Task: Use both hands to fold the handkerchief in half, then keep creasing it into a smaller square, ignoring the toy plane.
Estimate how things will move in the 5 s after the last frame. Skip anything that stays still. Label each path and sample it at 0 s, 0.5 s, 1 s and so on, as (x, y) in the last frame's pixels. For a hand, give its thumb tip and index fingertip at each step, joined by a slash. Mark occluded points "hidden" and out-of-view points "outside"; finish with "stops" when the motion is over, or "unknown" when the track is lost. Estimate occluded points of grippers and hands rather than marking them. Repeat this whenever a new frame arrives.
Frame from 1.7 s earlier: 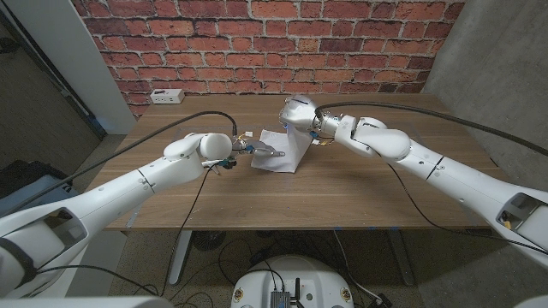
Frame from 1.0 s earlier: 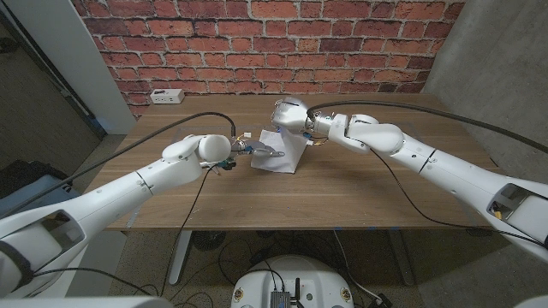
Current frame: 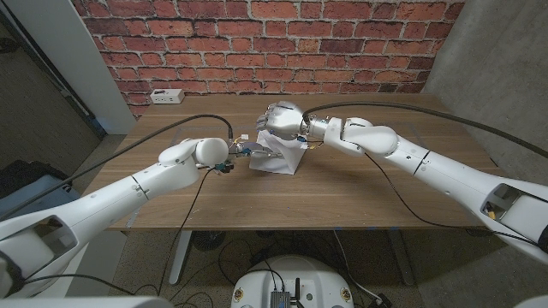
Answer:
left hand: (268, 154)/(282, 156) (268, 145)/(274, 149) (267, 137)/(267, 142) (263, 129)/(260, 135) (252, 122)/(253, 127) (246, 112)/(249, 114) (241, 104)/(245, 103) (239, 101)/(244, 98) stops
right hand: (271, 131)/(259, 129) (273, 126)/(263, 122) (276, 122)/(268, 115) (276, 119)/(270, 111) (271, 120)/(268, 110) (265, 124)/(264, 114) (260, 128)/(261, 118) (258, 133)/(262, 123) (256, 136)/(261, 127) (253, 138)/(260, 130) (255, 140)/(260, 133)

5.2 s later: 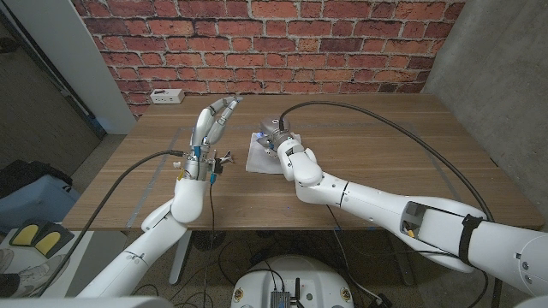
white handkerchief: (273, 153) (273, 153) (273, 153) (267, 152) (263, 149) (263, 152) stops
right hand: (257, 140)/(260, 134) (262, 140)/(263, 135) (264, 139)/(264, 134) (257, 133)/(256, 129) (248, 133)/(246, 132) (244, 151)/(243, 135) (244, 159)/(243, 138) (252, 154)/(252, 143) (258, 154)/(257, 150) (257, 157)/(255, 153) (255, 169)/(258, 163)

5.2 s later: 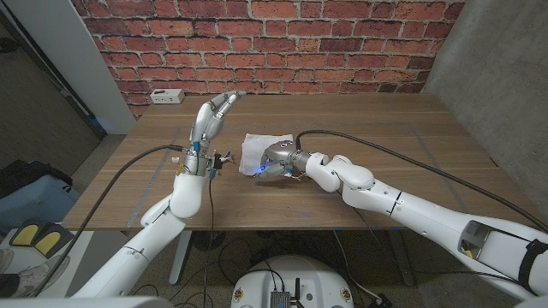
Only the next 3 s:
left hand: (237, 95)/(246, 92) (238, 95)/(247, 92) (240, 96)/(250, 92) (244, 97)/(252, 92) (248, 100)/(254, 92) (247, 102)/(253, 95) (244, 104)/(249, 98)
right hand: (255, 175)/(261, 167) (262, 173)/(269, 161) (263, 158)/(270, 149) (270, 141)/(273, 134) (281, 128)/(280, 123) (289, 116)/(288, 111) (296, 110)/(295, 105)

